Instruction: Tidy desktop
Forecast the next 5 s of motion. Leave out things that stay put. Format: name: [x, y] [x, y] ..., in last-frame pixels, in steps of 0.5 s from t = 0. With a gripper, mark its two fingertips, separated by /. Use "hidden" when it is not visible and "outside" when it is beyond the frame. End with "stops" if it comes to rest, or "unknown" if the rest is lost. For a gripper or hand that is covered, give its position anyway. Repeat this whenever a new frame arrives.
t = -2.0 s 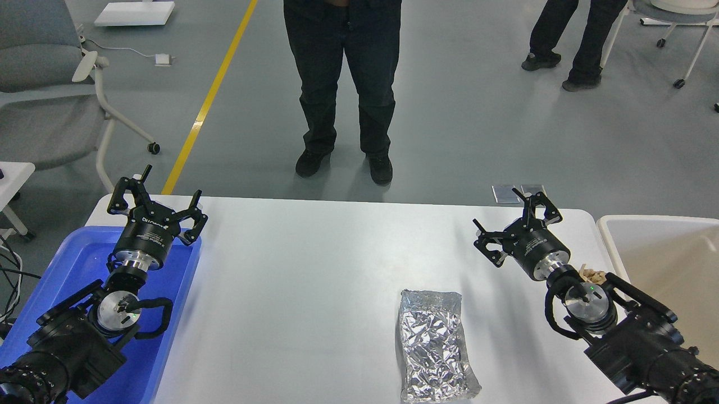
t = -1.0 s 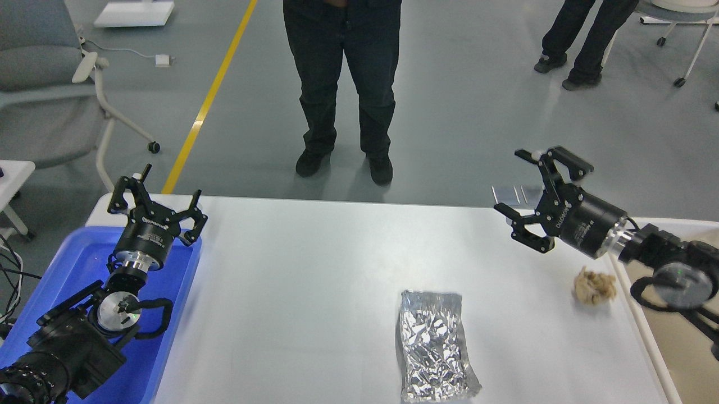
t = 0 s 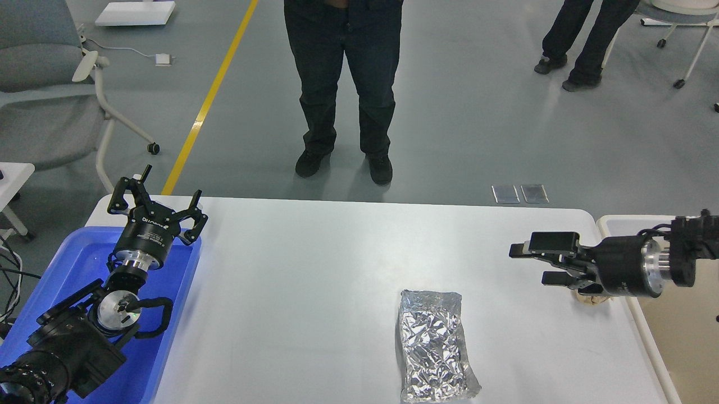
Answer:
robot's right gripper: [505, 246]/[534, 268] [518, 215]/[535, 252] [437, 248]/[466, 273] [435, 294]/[471, 306] [455, 316]/[492, 324] [447, 326]/[483, 334] [435, 332]/[468, 339] [448, 336]/[471, 340] [459, 340]/[462, 341] [460, 342]/[460, 342] [462, 335]/[462, 335]

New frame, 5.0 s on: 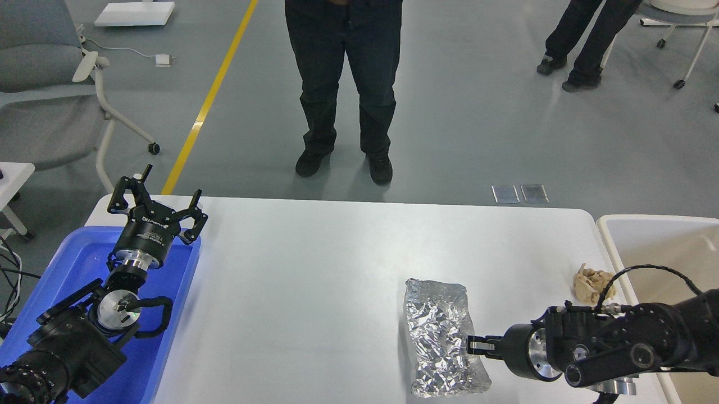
silver foil bag: [442, 338] [475, 306] [536, 274] [597, 242] [694, 222] hidden hidden hidden [711, 320] [709, 327] [708, 328]
robot's right gripper: [461, 337]/[461, 337] [487, 302]/[487, 302] [534, 268]/[534, 268] [612, 243]/[612, 243] outside outside outside outside outside outside outside

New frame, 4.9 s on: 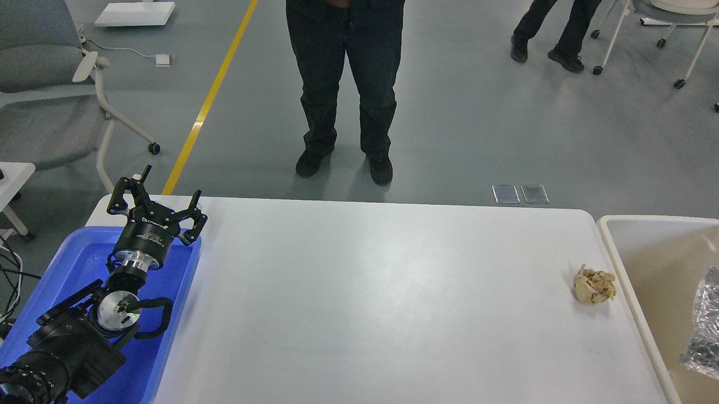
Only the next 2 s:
robot's right gripper: outside outside outside outside [633, 95]/[591, 133]

